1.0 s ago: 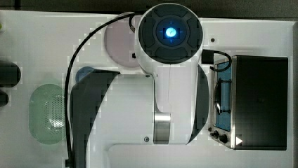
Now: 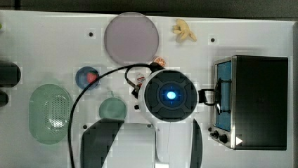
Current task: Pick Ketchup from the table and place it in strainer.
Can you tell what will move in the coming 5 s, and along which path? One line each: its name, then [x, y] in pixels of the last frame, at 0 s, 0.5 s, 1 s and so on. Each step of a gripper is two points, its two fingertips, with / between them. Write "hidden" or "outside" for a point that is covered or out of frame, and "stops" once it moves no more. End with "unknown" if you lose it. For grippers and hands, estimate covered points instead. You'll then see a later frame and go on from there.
red ketchup bottle: [142, 97] [142, 97] [142, 97] [142, 97] [145, 98] [147, 97] hidden [125, 84] [93, 100] [50, 116] [44, 118]
gripper: [168, 115]/[144, 98] [166, 115]/[142, 111] [162, 98]/[139, 101] [158, 101]/[138, 104] [159, 100]/[141, 103] [156, 98]/[143, 100] [156, 98]/[142, 101] [147, 82]/[127, 87] [98, 97]/[79, 101] [52, 118]/[33, 120] [42, 122]/[24, 124]

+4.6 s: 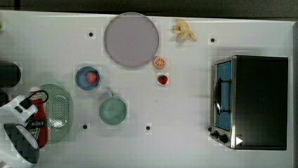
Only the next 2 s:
red ketchup bottle: [38, 119] [47, 118] [54, 116] stops
gripper: [43, 122]/[25, 123] [47, 123]/[27, 124] [62, 115]/[39, 113] [80, 80]/[53, 71] [159, 81]/[137, 59]

